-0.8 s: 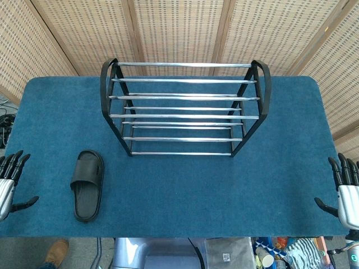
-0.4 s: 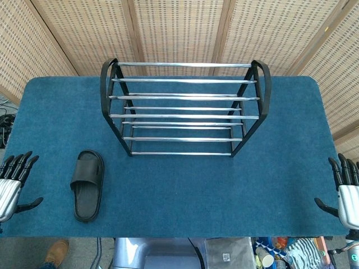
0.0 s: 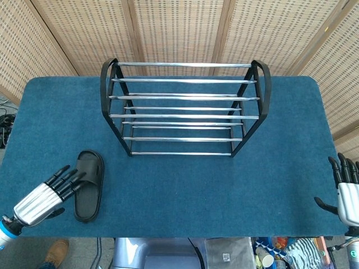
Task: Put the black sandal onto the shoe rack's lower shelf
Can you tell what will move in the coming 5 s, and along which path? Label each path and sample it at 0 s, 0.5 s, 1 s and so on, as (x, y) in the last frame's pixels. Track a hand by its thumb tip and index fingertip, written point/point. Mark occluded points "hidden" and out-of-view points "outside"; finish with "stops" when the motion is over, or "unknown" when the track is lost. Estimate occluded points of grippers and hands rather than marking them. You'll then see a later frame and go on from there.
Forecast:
black sandal: (88, 186) (88, 186) (88, 186) (87, 186) (90, 187) (118, 193) (142, 193) (149, 168) (148, 146) (148, 139) (147, 135)
left robot hand: (64, 210)/(84, 184) (77, 208)/(95, 198) (87, 204)/(105, 198) (90, 205)/(105, 201) (92, 206)/(104, 204) (116, 217)/(127, 216) (137, 221)/(148, 221) (146, 195)/(157, 194) (150, 169)/(161, 169) (151, 163)/(162, 162) (152, 159)/(164, 155)
right robot hand: (315, 198)/(329, 157) (316, 196)/(330, 156) (317, 196)/(332, 156) (319, 195)/(334, 155) (319, 195)/(334, 155) (320, 196)/(336, 156) (321, 196)/(338, 156) (326, 194)/(345, 155) (329, 193)/(348, 154) (331, 193)/(351, 155) (332, 194)/(352, 156)

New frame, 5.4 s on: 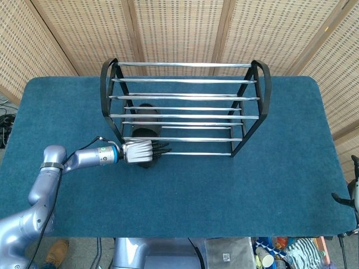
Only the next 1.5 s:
left robot hand: (157, 157)/(171, 150) (159, 163)/(172, 156) (147, 178)/(160, 171) (74, 192)/(92, 174)
right robot hand: (332, 194)/(352, 156) (330, 194)/(351, 156) (327, 197)/(346, 157) (320, 200)/(337, 160)

